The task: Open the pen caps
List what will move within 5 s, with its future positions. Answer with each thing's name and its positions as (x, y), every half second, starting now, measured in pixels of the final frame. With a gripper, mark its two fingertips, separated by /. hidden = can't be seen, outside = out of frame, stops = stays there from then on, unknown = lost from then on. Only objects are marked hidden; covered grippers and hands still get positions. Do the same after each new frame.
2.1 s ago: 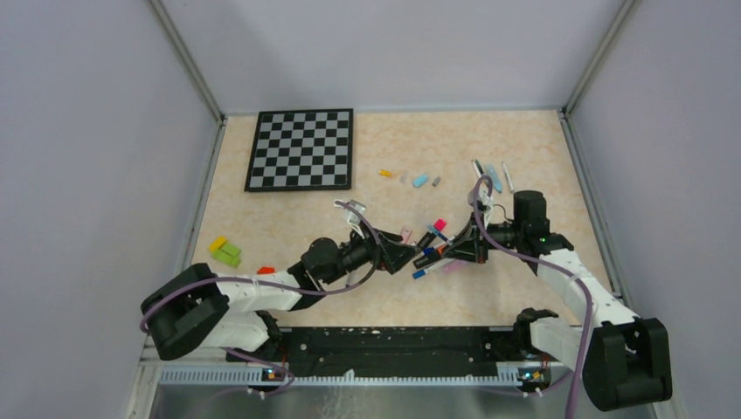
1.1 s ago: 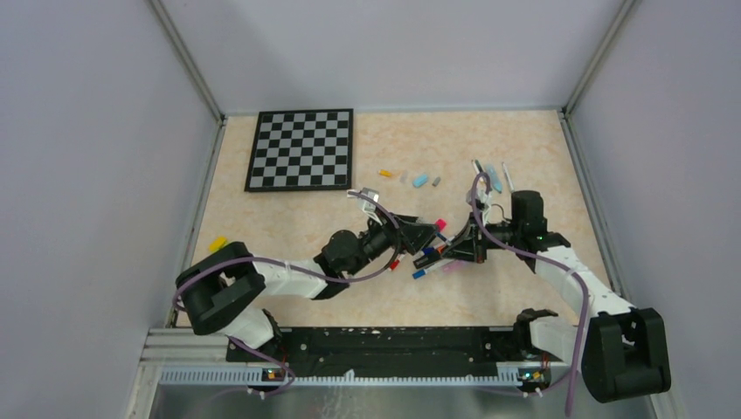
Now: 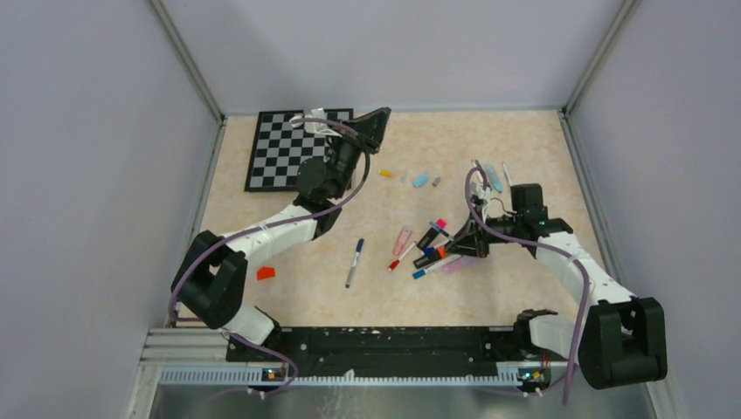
thin blue pen: (442, 231) (500, 200) (513, 197) (513, 197) (513, 197) (516, 198) (524, 179) (526, 173) (523, 176) (519, 183) (515, 183)
robot's left gripper: (386, 109)/(388, 109) (433, 142)/(434, 142) (463, 174)/(465, 175) (455, 183)/(457, 183) (448, 181)/(454, 183) (438, 172)/(450, 177) (376, 192)/(404, 208) (339, 229)/(365, 240) (339, 237)/(365, 246) (341, 242)/(366, 251) (344, 244)/(369, 253)
robot's right gripper: (443, 248)/(444, 248) (493, 206)/(493, 206) (508, 199)/(509, 199) (509, 199)/(510, 199) (509, 200)/(510, 200) (514, 201)/(516, 201) (525, 190)/(526, 190) (523, 185)/(524, 185) (519, 188)/(522, 188) (519, 188)/(522, 188) (522, 179)/(527, 178)

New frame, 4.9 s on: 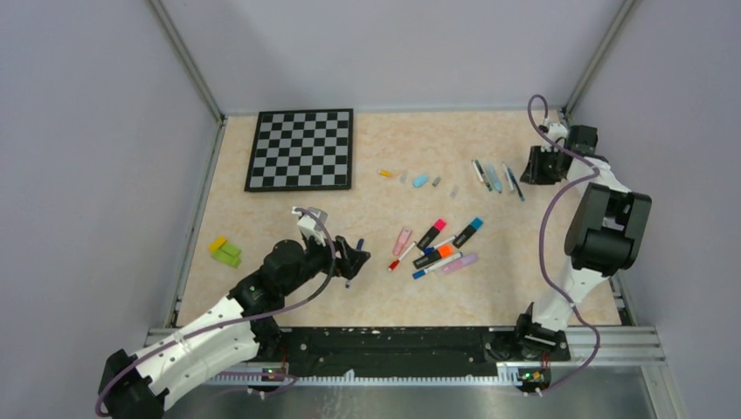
white marker pen: (354, 263) (354, 263) (354, 263) (355, 263) (358, 264) (357, 263) (388, 239) (415, 230) (432, 229) (437, 226) (439, 224)
dark blue pen cap: (360, 244) (360, 244) hidden hidden hidden hidden (393, 216) (418, 209) (436, 208) (441, 205) (441, 203)
robot's left gripper: (344, 245)/(369, 253) (345, 249)/(370, 257) (343, 252)/(370, 258) (349, 255)/(364, 257) (355, 261)/(360, 262) (360, 260)/(360, 260) (391, 237)/(391, 237) (418, 228)/(418, 228) (435, 228)/(435, 228) (440, 225)/(440, 225) (441, 223)/(441, 223)
robot's right gripper: (522, 180)/(527, 180) (520, 178)/(525, 177) (508, 182)/(513, 181) (495, 203)/(499, 201) (494, 203)/(498, 201) (488, 204)/(491, 202) (452, 229)/(454, 222) (446, 235)/(446, 225) stops

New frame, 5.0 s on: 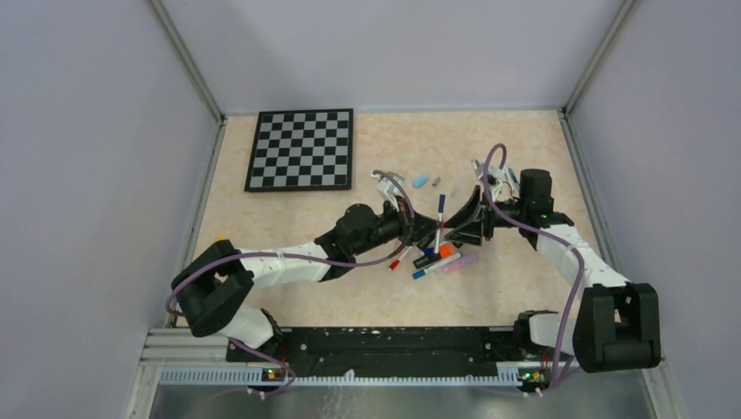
white marker pen: (439, 223) (439, 221) (440, 219) (440, 215) (442, 212) (444, 214) (443, 224) (440, 228) (435, 229) (455, 212) (495, 194)
dark blue pen cap: (441, 203) (441, 201) (441, 198) (440, 194) (442, 192) (444, 193) hidden hidden hidden (400, 116) (442, 163)
robot's left gripper: (441, 223)/(441, 223) (441, 221)/(441, 221) (441, 219)/(441, 219) (441, 215)/(441, 215) (443, 209)/(443, 209) (447, 211)/(447, 211) (441, 193)/(454, 202) (447, 198)/(449, 198) (435, 170)/(435, 170) (396, 98)/(396, 98) (458, 168)/(458, 168)
robot's right gripper: (443, 236)/(443, 226) (443, 236)/(443, 226) (443, 236)/(442, 225) (442, 239)/(441, 229) (439, 237)/(438, 228) (436, 227)/(436, 227) (435, 237)/(435, 236) (434, 240)/(434, 240) (427, 234)/(427, 234) (436, 230)/(436, 230) (502, 198)/(503, 198)

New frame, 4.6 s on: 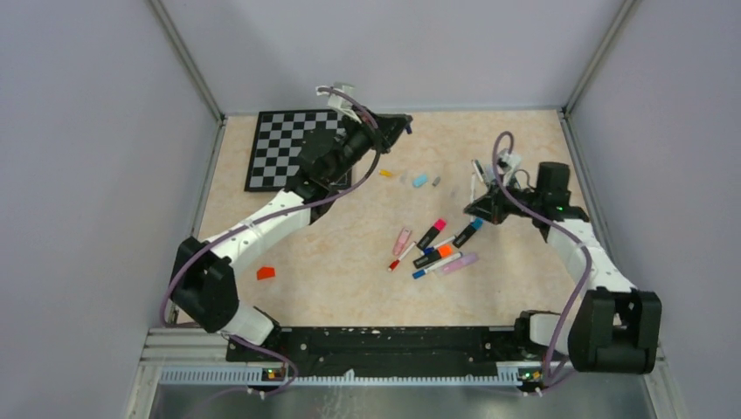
white marker pen: (472, 198) (503, 192) (516, 190) (518, 190) (521, 191) (527, 194) (539, 180) (542, 174) (548, 172) (542, 175) (537, 178)
dark blue pen cap: (408, 127) (454, 176) hidden hidden (463, 192) stops
robot's left gripper: (409, 116)/(409, 116) (471, 182)/(471, 182) (477, 186)/(477, 186) (469, 187)/(472, 188) (463, 179)/(469, 181) (415, 168)/(433, 179) (346, 216)/(374, 228) (333, 228)/(361, 236) (334, 233)/(361, 240) (337, 237)/(363, 243) (340, 239)/(366, 245)
robot's right gripper: (465, 208)/(466, 208) (505, 197)/(506, 197) (510, 196)/(510, 196) (510, 197)/(511, 197) (513, 198)/(514, 198) (521, 204)/(522, 204) (534, 188)/(534, 188) (537, 184)/(538, 184) (544, 181)/(544, 181) (538, 184)/(538, 184) (531, 188)/(534, 188)

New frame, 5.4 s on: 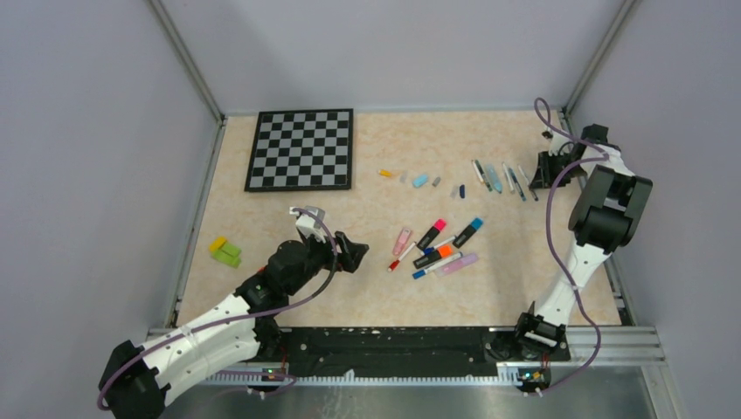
robot's left gripper: (341, 240)/(367, 245) (343, 239)/(368, 245) (344, 240)/(369, 246) (345, 241)/(370, 247) (345, 240)/(370, 247) (346, 241)/(371, 247) (355, 243)/(377, 250) (368, 232)/(390, 238) (398, 227)/(420, 238) (391, 234)/(408, 244) (395, 235)/(404, 240)
robot's right gripper: (529, 188)/(533, 187) (526, 189)/(530, 188) (524, 188)/(528, 188) (524, 188)/(528, 188) (529, 186)/(533, 186) (534, 178)/(539, 178) (525, 179)/(530, 179) (500, 184)/(504, 182) (486, 209)/(490, 206) stops

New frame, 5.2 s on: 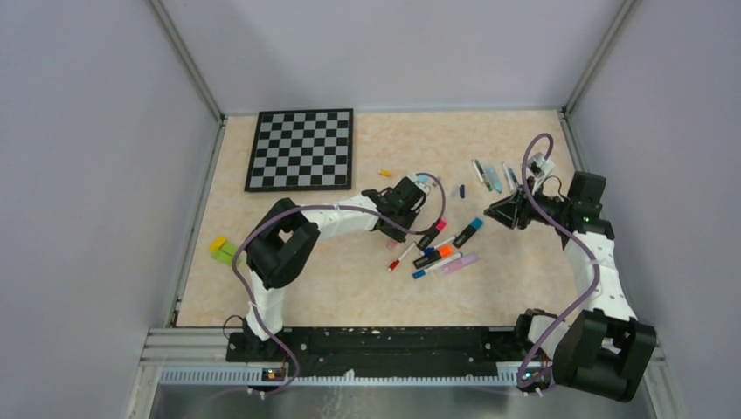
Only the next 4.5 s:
pale pink highlighter: (397, 236) (406, 248) (424, 269) (429, 277) (430, 279) (435, 275) (434, 262) (429, 254) stops
robot's left gripper: (395, 234)/(400, 237) (394, 230)/(399, 233) (426, 268)/(429, 269) (434, 275)/(435, 276) (434, 276)/(436, 276) (426, 262)/(432, 269) (390, 238)/(401, 259) (401, 238)/(409, 254) (423, 241)/(427, 250) (428, 244)/(428, 244)
robot's right gripper: (485, 210)/(489, 206) (469, 237)/(472, 224) (455, 264)/(447, 246) (444, 270)/(435, 257) (436, 274)/(433, 271) (442, 279)/(440, 275) (441, 264)/(441, 261) (435, 263)/(435, 261) stops

